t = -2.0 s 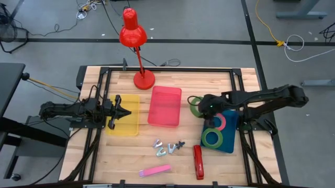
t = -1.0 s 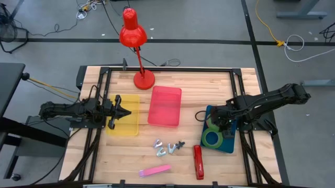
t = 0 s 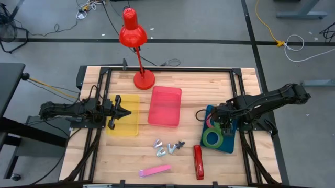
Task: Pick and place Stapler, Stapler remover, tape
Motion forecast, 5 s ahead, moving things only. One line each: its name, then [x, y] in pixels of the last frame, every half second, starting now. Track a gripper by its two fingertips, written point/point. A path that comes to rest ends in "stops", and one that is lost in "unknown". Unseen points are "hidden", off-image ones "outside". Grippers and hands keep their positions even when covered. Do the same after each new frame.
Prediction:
robot's right gripper: [221, 128]/[220, 122] [216, 128]/[216, 121] [208, 126]/[207, 119] [205, 127]/[203, 120] [199, 128]/[195, 122] [195, 125]/[191, 117] [194, 126]/[190, 115] [202, 139]/[195, 127] [211, 150]/[202, 139] [206, 155]/[197, 148] [203, 157]/[193, 150]

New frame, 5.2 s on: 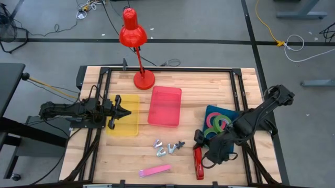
red stapler: [198, 162] [198, 162] [198, 162] [198, 162] [198, 162] [198, 162] [198, 162] [197, 164] [194, 165] [184, 151] [172, 122]
robot's right gripper: [205, 156]/[195, 149] [211, 153]/[201, 152] [207, 154]/[198, 153] [204, 159]/[194, 158] [204, 157]/[194, 157] [204, 158]/[194, 159] [201, 159]/[197, 159] [201, 159]/[198, 160] [197, 163]/[194, 163] [189, 152]/[186, 151] [177, 117]/[176, 114]

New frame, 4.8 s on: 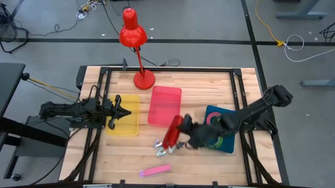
red stapler: [173, 132] [170, 107] [169, 91] [169, 91] [169, 90] [171, 95] [175, 102] [176, 105] stops
robot's right gripper: [179, 131]/[178, 128] [177, 103]/[177, 100] [176, 89]/[176, 85] [174, 93]/[174, 89] [173, 90]/[172, 86] [175, 93]/[174, 91] [180, 98]/[177, 97] [181, 102]/[178, 101] [180, 102]/[175, 100] [178, 101]/[174, 99] [169, 101]/[167, 96]

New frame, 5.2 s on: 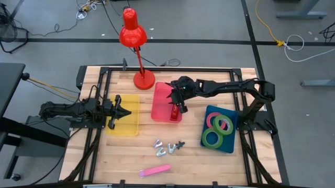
robot's right gripper: [169, 103]/[167, 98] [171, 115]/[169, 111] [177, 132]/[175, 127] [177, 134]/[176, 128] [180, 143]/[179, 138] [182, 151]/[181, 145] [182, 153]/[180, 147] [181, 151]/[180, 146] [181, 152]/[180, 147] [182, 153]/[181, 147] [183, 158]/[181, 152]

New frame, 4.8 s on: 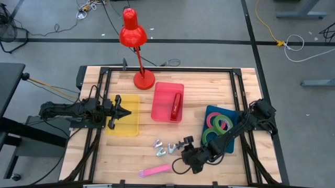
robot's right gripper: [183, 158]/[182, 152] [181, 155]/[180, 149] [182, 156]/[181, 150] [180, 158]/[179, 152] [179, 158]/[178, 153] [179, 158]/[178, 153] [176, 160]/[174, 154] [173, 163]/[171, 157] [172, 161]/[171, 155] [172, 159]/[171, 153] [174, 157]/[173, 152]

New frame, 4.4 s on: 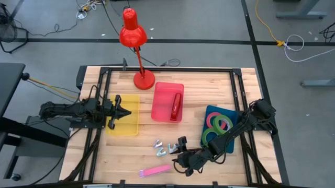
robot's right gripper: [172, 159]/[171, 153] [172, 159]/[171, 153] [180, 150]/[179, 144] [182, 148]/[182, 142] [183, 148]/[182, 143] [182, 148]/[182, 142] [181, 146]/[181, 141] [180, 145]/[180, 143] [180, 144]/[180, 144] [180, 143]/[180, 143] [179, 138]/[179, 138]

